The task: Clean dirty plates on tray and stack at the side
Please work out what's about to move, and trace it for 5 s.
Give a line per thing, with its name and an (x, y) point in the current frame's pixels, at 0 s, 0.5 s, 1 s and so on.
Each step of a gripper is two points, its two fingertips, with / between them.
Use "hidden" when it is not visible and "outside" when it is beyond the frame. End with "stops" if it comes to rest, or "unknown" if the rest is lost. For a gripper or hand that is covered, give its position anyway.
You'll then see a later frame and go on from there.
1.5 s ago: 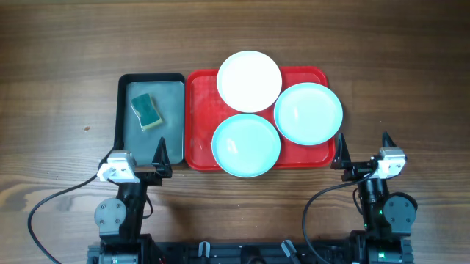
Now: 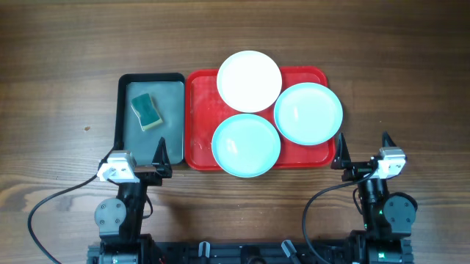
robot's left gripper: (123, 140)/(161, 139) (123, 140)/(161, 139) (123, 140)/(161, 139) (123, 140)/(161, 139) (124, 138)/(161, 138) (96, 102)/(138, 87) (119, 93)/(121, 92) (110, 89)/(124, 80) (108, 102)/(116, 97) (130, 109)/(144, 103) (130, 108)/(145, 101)
robot's right gripper: (343, 134)/(383, 133) (343, 134)/(383, 133) (343, 134)/(383, 133) (343, 134)/(383, 133) (341, 134)/(382, 132) (350, 77)/(391, 76) (310, 80)/(336, 82) (294, 84)/(322, 84) (285, 70)/(306, 68) (277, 67)/(291, 66) (273, 74)/(279, 73)

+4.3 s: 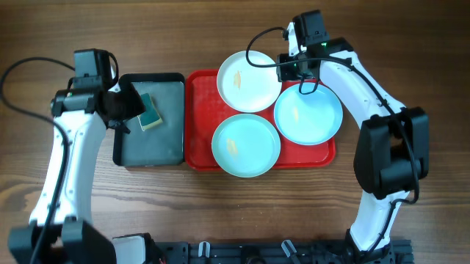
green and yellow sponge: (146, 111) (146, 111) (146, 111) (146, 111) (146, 111) (146, 111) (146, 111) (146, 111) (146, 111) (147, 106) (150, 96)
robot's left gripper: (125, 111)/(140, 104) (130, 108)/(145, 102) (129, 108)/(145, 101) (129, 108)/(145, 101) (130, 114)/(146, 107) (131, 111)/(144, 106) (135, 110)/(146, 104) (138, 110)/(148, 106) (141, 114)/(151, 109) (144, 117)/(150, 114) (147, 116)/(148, 116)
robot's right gripper: (278, 70)/(293, 69) (274, 74)/(283, 73) (276, 77)/(278, 77) (277, 79)/(277, 79) (278, 84)/(278, 84) stops

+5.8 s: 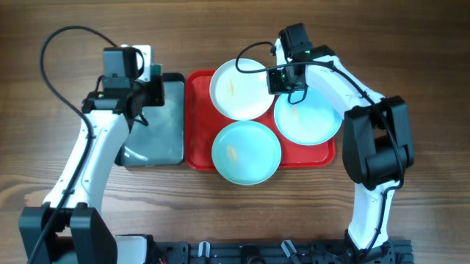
green and yellow sponge: (154, 79) (156, 77) (157, 80) (158, 82) (163, 79) (171, 74) (178, 69) (189, 73) (201, 84) (206, 93) (207, 97)
white plate: (242, 89) (240, 92) (238, 94) (234, 96) (230, 98) (228, 99) (225, 101) stops
robot's left gripper: (154, 85)/(154, 85) (158, 82)/(158, 82) (156, 90)/(156, 90) (158, 90)/(158, 90) (158, 89)/(158, 89) (158, 89)/(158, 89) (156, 68)/(156, 68) (200, 92)/(200, 92) (209, 95)/(209, 95) (208, 98)/(208, 98) (211, 99)/(211, 99)
robot's right gripper: (273, 87)/(273, 87) (270, 89)/(271, 89) (268, 90)/(269, 90) (265, 91)/(265, 91) (259, 91)/(259, 91) (259, 91)/(259, 91) (258, 92)/(258, 92) (251, 94)/(251, 94) (251, 92)/(251, 92) stops

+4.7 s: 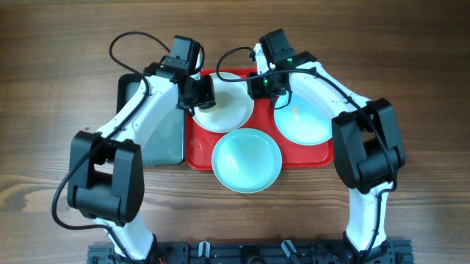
green and yellow sponge: (206, 97) (208, 97) (207, 97) (208, 100) (209, 103) (216, 100) (213, 103) (210, 105) (206, 107) (207, 104) (209, 101)
robot's left gripper: (208, 98)/(208, 98) (210, 99)/(210, 99) (208, 98)/(208, 98) (207, 103)/(207, 103) (215, 106)/(215, 106) (219, 102)/(219, 102) (210, 95)/(210, 95) (206, 106)/(206, 106) (209, 109)/(209, 109) (225, 111)/(225, 111) (215, 97)/(215, 97)

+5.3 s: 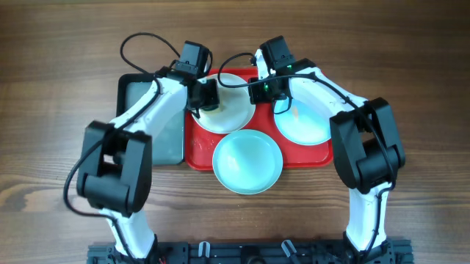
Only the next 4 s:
green and yellow sponge: (209, 99) (215, 99) (221, 100) (223, 96) (211, 105) (231, 106) (198, 76) (165, 90) (133, 104)
robot's left gripper: (211, 100)/(211, 100) (220, 97)/(220, 97) (225, 99)/(225, 99) (225, 90)/(225, 90) (215, 108)/(215, 108) (233, 106)/(233, 106) (199, 77)/(199, 77) (128, 104)/(128, 104) (120, 109)/(120, 109)

